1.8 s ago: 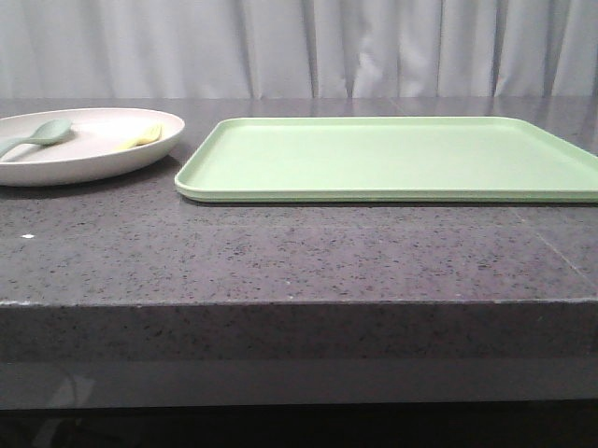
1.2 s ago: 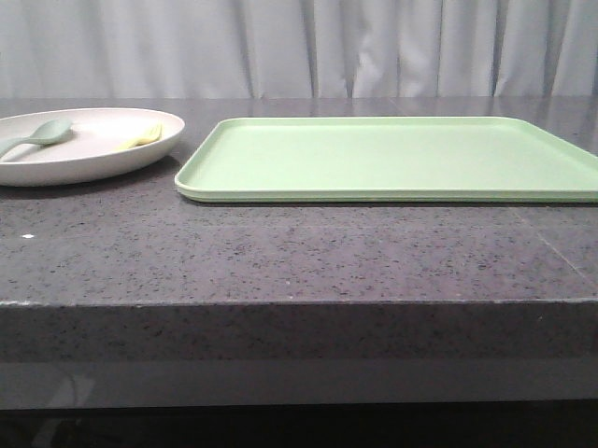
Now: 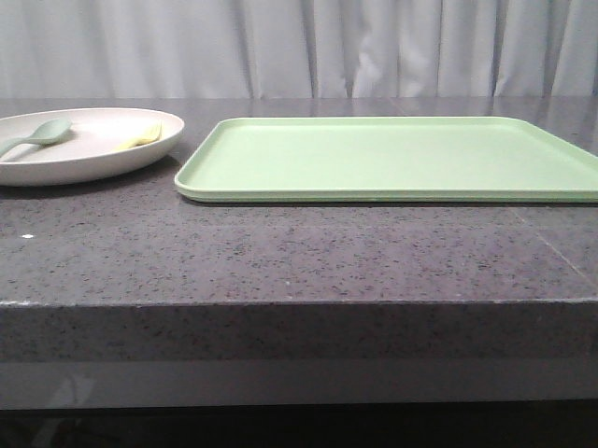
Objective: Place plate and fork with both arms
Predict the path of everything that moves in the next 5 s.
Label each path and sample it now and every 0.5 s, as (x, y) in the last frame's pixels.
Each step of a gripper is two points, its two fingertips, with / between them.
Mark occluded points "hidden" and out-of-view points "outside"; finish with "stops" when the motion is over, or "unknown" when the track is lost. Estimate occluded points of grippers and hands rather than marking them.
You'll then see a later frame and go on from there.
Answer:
pale pink plate: (69, 146) (69, 146) (69, 146) (69, 146) (69, 146) (69, 146) (69, 146) (69, 146) (69, 146) (74, 146) (138, 118)
yellow fork: (136, 141) (136, 141) (136, 141) (136, 141) (136, 141) (136, 141) (136, 141) (136, 141) (136, 141) (142, 141) (207, 114)
grey-green spoon: (33, 138) (33, 138) (33, 138) (33, 138) (33, 138) (33, 138) (33, 138) (33, 138) (33, 138) (36, 137) (99, 111)

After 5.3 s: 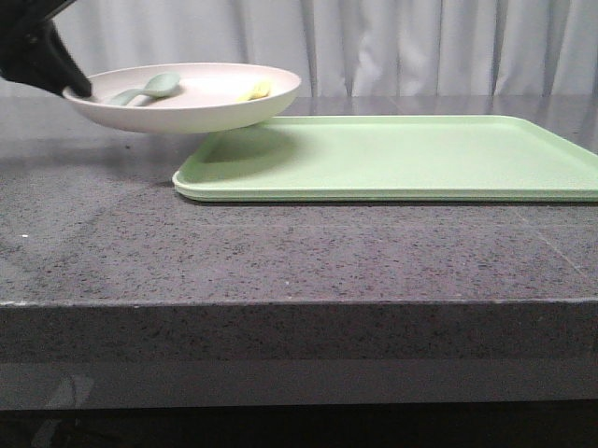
pale pink plate: (182, 98) (286, 97) (334, 125) (357, 139) stops
yellow fork: (252, 94) (345, 96) (386, 126) (406, 141) stops
grey-green spoon: (144, 91) (240, 90) (284, 116) (304, 130) stops
left gripper: (90, 94)/(71, 99) (188, 94)/(174, 101) (235, 120)/(223, 129) (258, 101)/(237, 114) (257, 40)/(218, 61) outside outside outside outside outside outside

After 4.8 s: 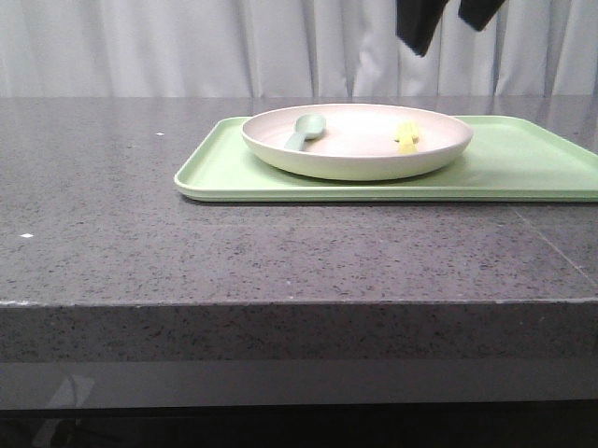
yellow fork: (406, 143) (406, 143) (406, 143) (406, 143) (408, 133) (459, 99) (528, 86) (540, 131) (528, 153) (525, 159) (525, 159)
right gripper: (420, 55)/(478, 30) (414, 97)/(449, 89) (397, 132)/(425, 129) (392, 151)/(420, 148) (395, 142)/(414, 135) (446, 108)/(458, 99) (512, 95)/(521, 91) (520, 132)/(532, 136) (509, 145)/(532, 150) (523, 127)/(547, 132) outside

